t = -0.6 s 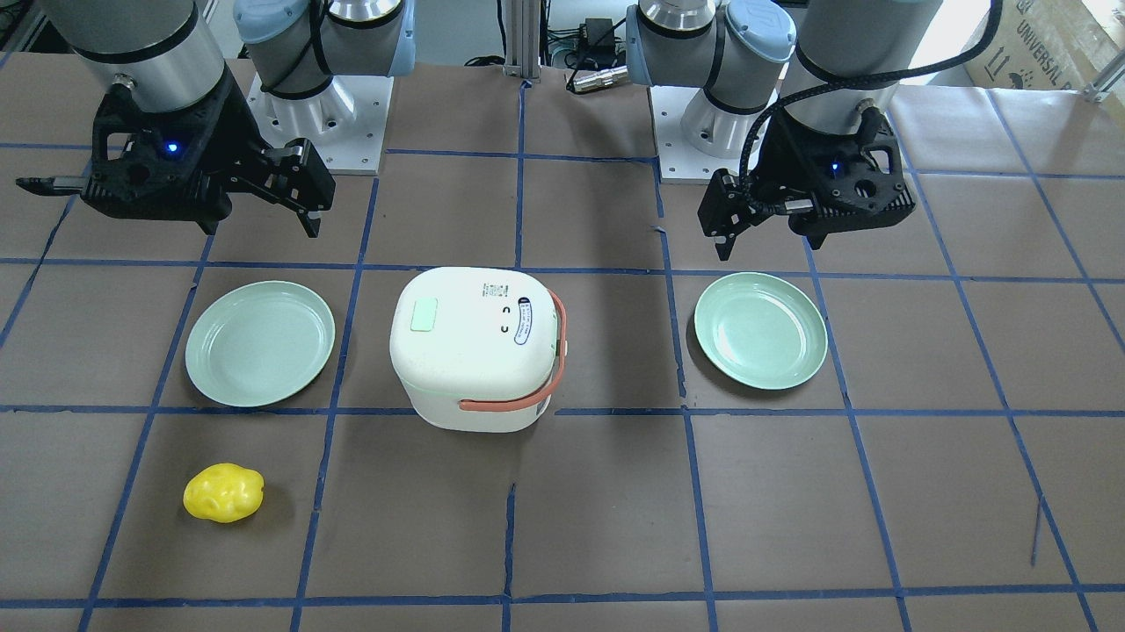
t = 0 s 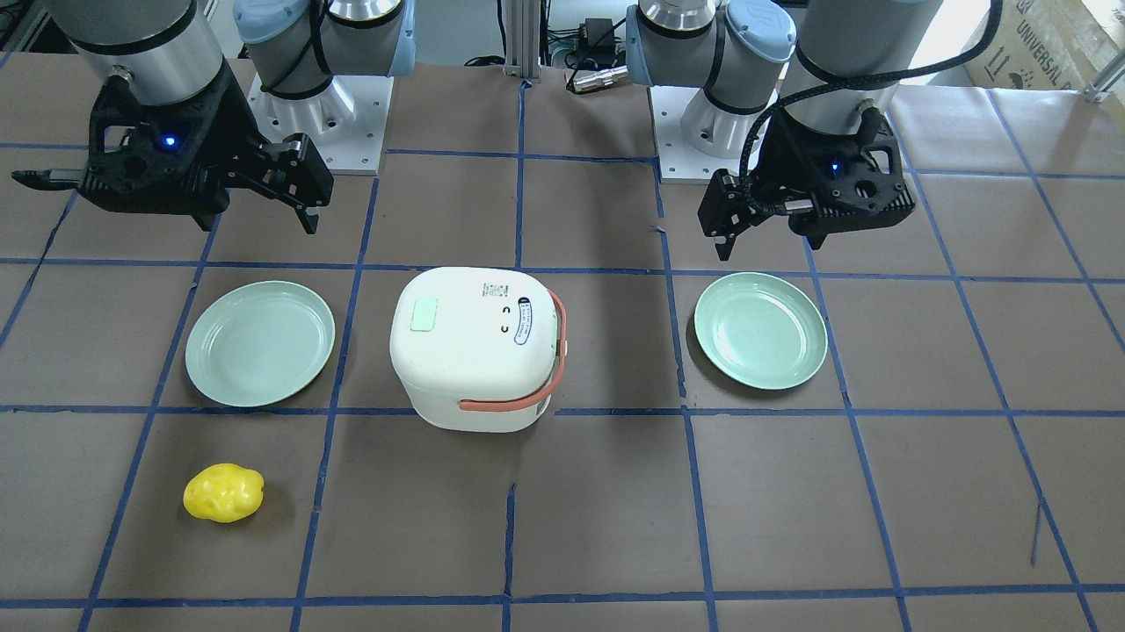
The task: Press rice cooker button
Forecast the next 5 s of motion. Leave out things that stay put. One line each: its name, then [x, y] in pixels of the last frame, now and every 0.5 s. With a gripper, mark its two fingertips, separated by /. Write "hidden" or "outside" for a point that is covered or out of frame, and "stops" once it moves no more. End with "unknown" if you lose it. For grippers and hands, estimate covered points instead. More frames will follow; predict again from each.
robot's right gripper: [309, 228]/[215, 224] [304, 229]/[208, 227] [318, 229]/[225, 227] [369, 219]/[331, 220] [404, 266]/[396, 266] [412, 294]/[405, 293] [417, 305]/[410, 304] [418, 312]/[411, 311] [420, 318]/[416, 317] stops

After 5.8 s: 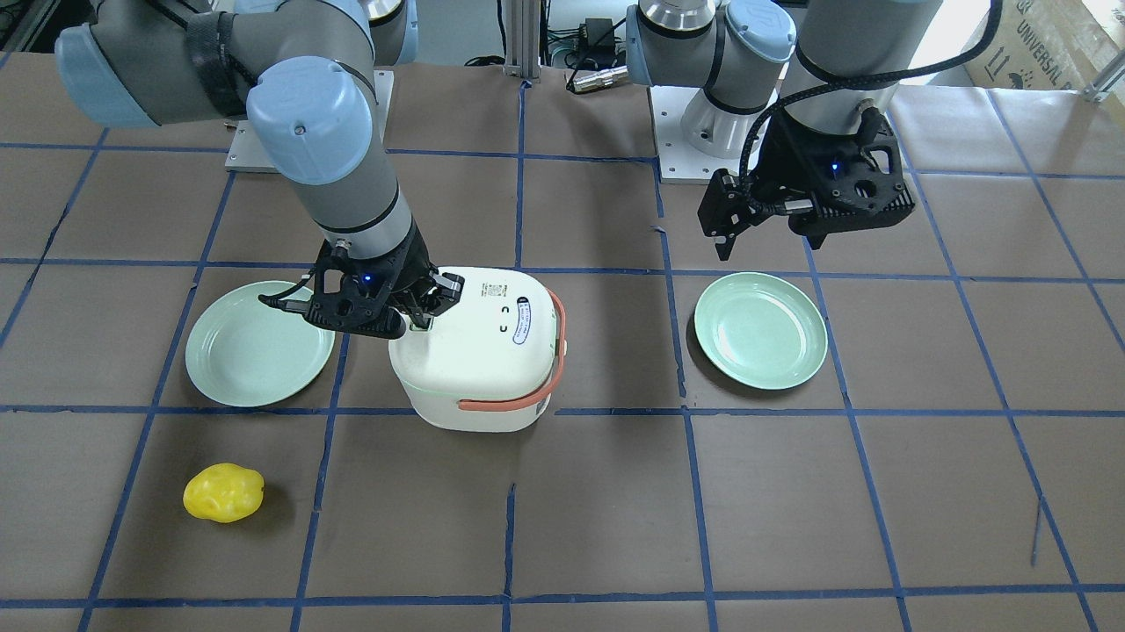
robot's right gripper: [422, 322]/[419, 322] [422, 319]/[413, 318] [381, 290]/[363, 288] [268, 250]/[229, 246] [272, 220]/[186, 211] [280, 234]/[185, 225] [283, 236]/[188, 227] [296, 235]/[201, 224] stops

